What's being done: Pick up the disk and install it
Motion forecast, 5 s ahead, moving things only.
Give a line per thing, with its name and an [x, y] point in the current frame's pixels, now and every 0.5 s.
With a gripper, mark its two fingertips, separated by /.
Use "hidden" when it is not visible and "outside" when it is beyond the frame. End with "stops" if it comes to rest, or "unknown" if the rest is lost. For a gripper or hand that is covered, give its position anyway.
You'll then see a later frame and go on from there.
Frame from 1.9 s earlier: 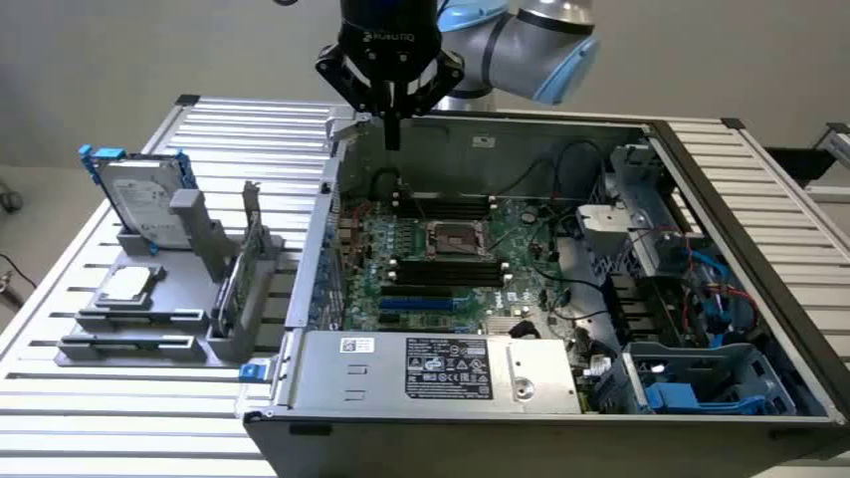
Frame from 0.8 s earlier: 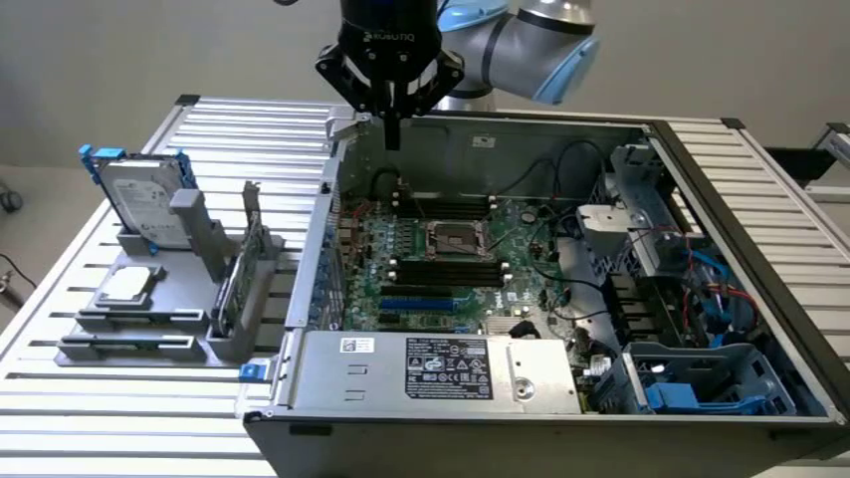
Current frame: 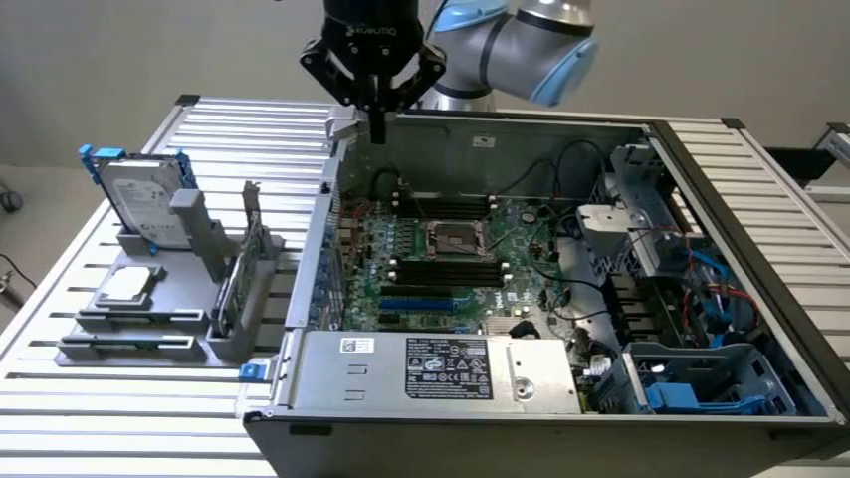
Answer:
gripper: [384, 144]/[383, 144] [362, 141]/[361, 141] [340, 139]/[339, 139] [318, 137]/[318, 137] [297, 135]/[296, 135] [276, 133]/[275, 133] [255, 132]/[254, 132] [233, 130]/[233, 130] [213, 127]/[213, 127] [193, 124]/[193, 123] [176, 120]/[175, 120]

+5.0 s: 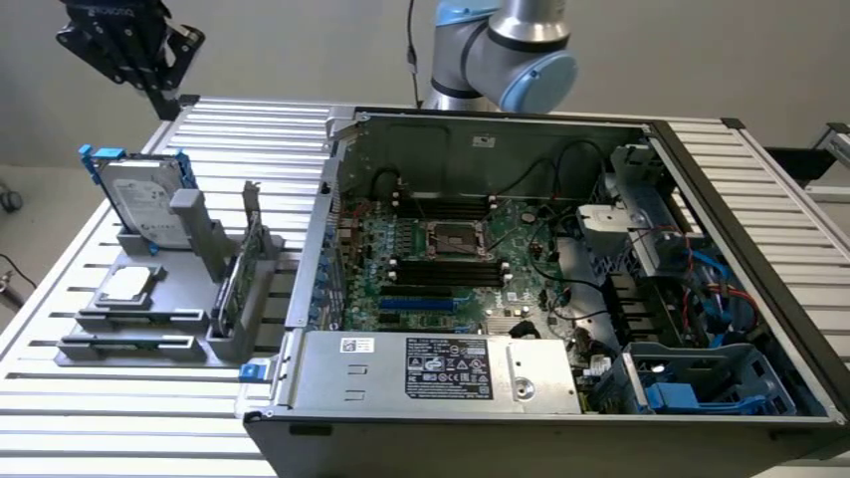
gripper: [176, 120]/[175, 120] [160, 118]/[159, 118] [142, 114]/[142, 114] [131, 111]/[131, 110] [125, 108]/[125, 108] [111, 110]/[110, 109] [104, 112]/[104, 112] stops

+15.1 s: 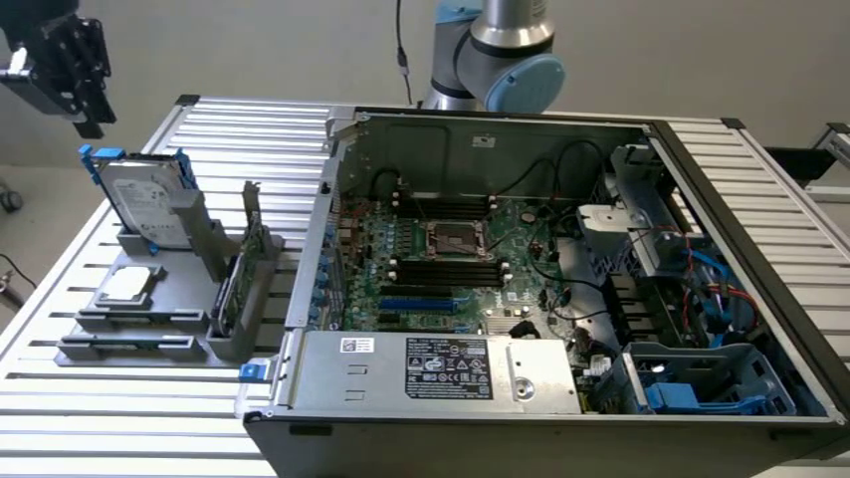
gripper: [107, 126]/[98, 139] [111, 127]/[94, 149] [113, 132]/[94, 158] [113, 132]/[95, 158] [113, 132]/[95, 158] [113, 132]/[95, 158] [115, 136]/[97, 163] [119, 143]/[102, 169] [122, 149]/[106, 175] [126, 154]/[109, 181] [127, 156]/[111, 182]

